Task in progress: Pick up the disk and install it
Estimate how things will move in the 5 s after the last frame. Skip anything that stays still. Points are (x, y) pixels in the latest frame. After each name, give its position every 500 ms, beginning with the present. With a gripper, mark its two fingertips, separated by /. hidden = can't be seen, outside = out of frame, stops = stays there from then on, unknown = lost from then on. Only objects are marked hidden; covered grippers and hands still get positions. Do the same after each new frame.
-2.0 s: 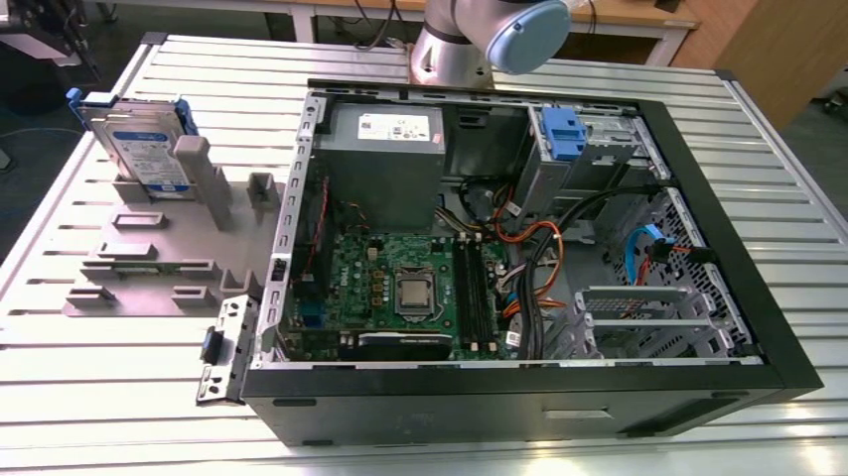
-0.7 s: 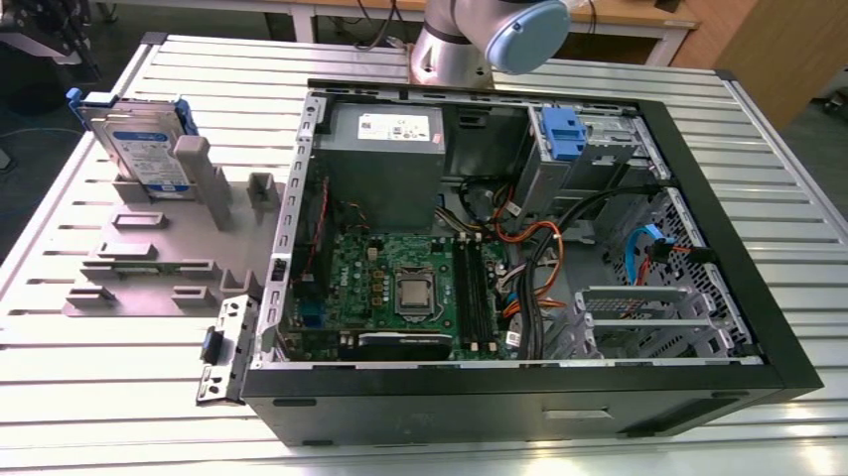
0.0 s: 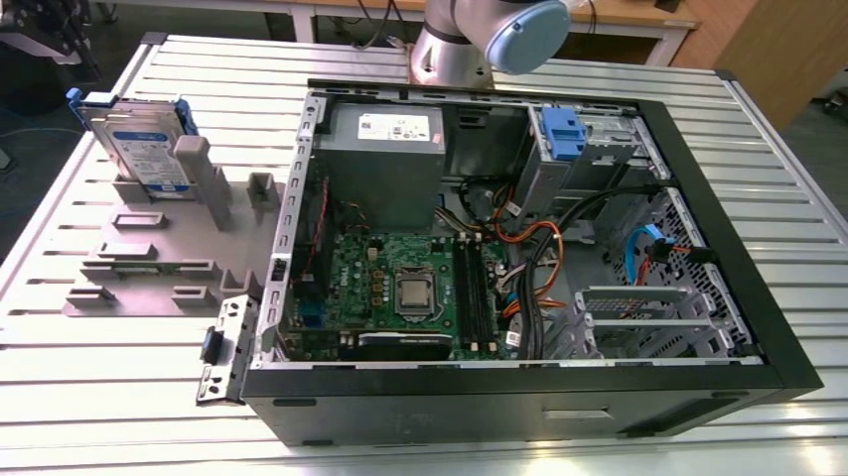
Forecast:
gripper: (97, 83)/(97, 83) (97, 83)/(97, 83) (97, 83)/(97, 83) (97, 83)/(97, 83) (97, 83)/(97, 83) (97, 82)/(97, 82) (90, 87)/(97, 78) (85, 95)/(102, 73) (84, 101)/(100, 79) (87, 105)/(103, 84) (89, 112)/(107, 88)

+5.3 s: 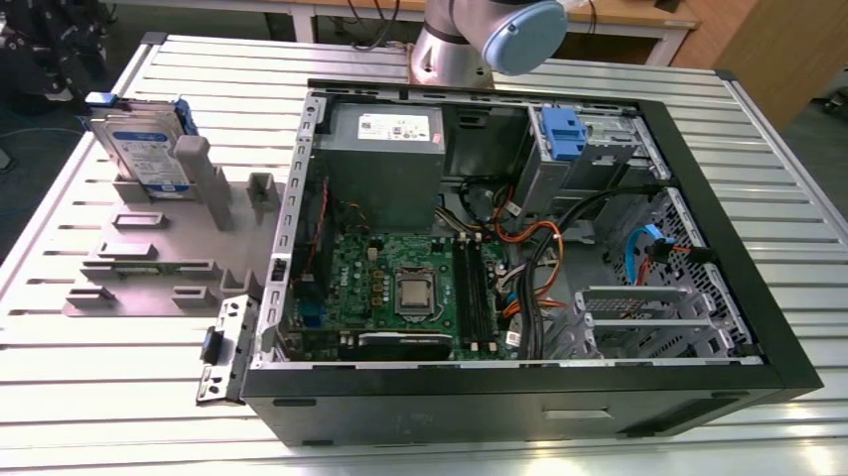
gripper: (90, 117)/(110, 90) (93, 124)/(114, 95) (97, 130)/(118, 102) (102, 137)/(121, 108) (107, 138)/(122, 114) stops

